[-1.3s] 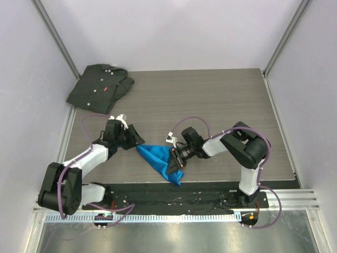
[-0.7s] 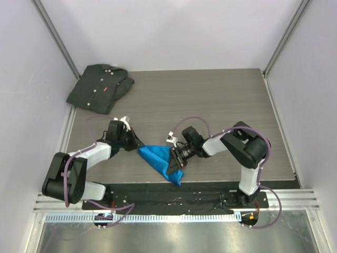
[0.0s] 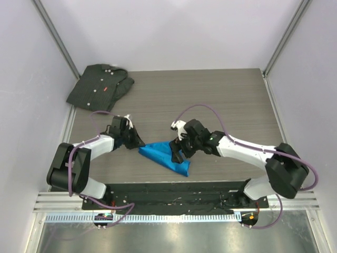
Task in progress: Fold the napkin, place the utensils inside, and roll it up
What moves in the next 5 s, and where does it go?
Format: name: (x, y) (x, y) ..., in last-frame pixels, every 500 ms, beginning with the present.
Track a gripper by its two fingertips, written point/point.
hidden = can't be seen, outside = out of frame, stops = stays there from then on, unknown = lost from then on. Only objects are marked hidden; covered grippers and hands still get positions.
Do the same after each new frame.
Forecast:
blue napkin: (167, 157) (166, 158) (165, 160) (164, 161) (165, 162) (166, 162) (168, 161) (169, 162) (167, 163) (166, 164) (166, 166)
robot's left gripper: (144, 145)/(144, 145) (144, 145)/(144, 145) (144, 145)/(144, 145) (133, 144)/(145, 138) (133, 148)/(144, 144) (142, 150)/(148, 147) (146, 150)/(146, 150) (146, 150)/(146, 150) (146, 150)/(146, 150) (143, 150)/(150, 147) (131, 147)/(143, 142)
robot's right gripper: (172, 161)/(182, 152) (161, 166)/(168, 151) (160, 163)/(164, 155) (161, 165)/(163, 162) (164, 166)/(165, 164) (164, 165)/(165, 164) (165, 162)/(170, 157) (159, 167)/(165, 154) (162, 167)/(167, 155) (162, 162)/(163, 159) (162, 168)/(163, 166)

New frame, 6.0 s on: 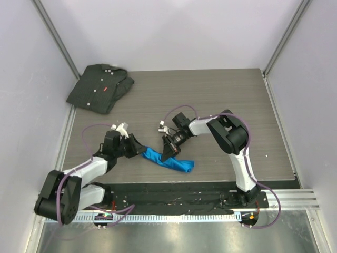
blue napkin: (168, 161) (167, 157) (166, 159) (167, 160) (167, 155) stops
robot's left gripper: (144, 149)/(146, 148) (145, 144)/(145, 144) (144, 148)/(144, 148) (146, 148)/(146, 148) (137, 143)/(148, 138) (137, 147)/(147, 142) (145, 143)/(150, 140) (149, 142)/(149, 142) (148, 145)/(148, 145) (145, 147)/(151, 144) (136, 142)/(148, 137)
robot's right gripper: (162, 162)/(163, 162) (161, 152)/(168, 149) (158, 164)/(165, 149) (163, 163)/(168, 151) (164, 157)/(166, 155) (164, 156)/(165, 156) (164, 157)/(165, 157) (163, 153)/(171, 150) (164, 163)/(172, 149) (166, 161)/(170, 154) (166, 159)/(168, 158)

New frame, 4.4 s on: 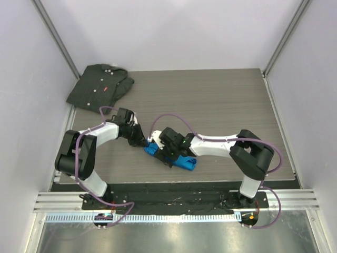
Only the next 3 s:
blue napkin: (171, 157) (170, 155) (169, 151) (172, 141) (174, 135) stops
robot's left gripper: (148, 146)/(149, 145) (137, 143)/(149, 138) (135, 146)/(148, 141) (134, 145)/(147, 140) (126, 140)/(141, 135) (118, 135)/(133, 132) (116, 134)/(132, 131)
robot's right gripper: (166, 162)/(172, 151) (166, 160)/(168, 158) (166, 154)/(168, 154) (171, 140)/(173, 140) (168, 134)/(180, 133) (177, 120)/(191, 116) (193, 131)/(209, 127)

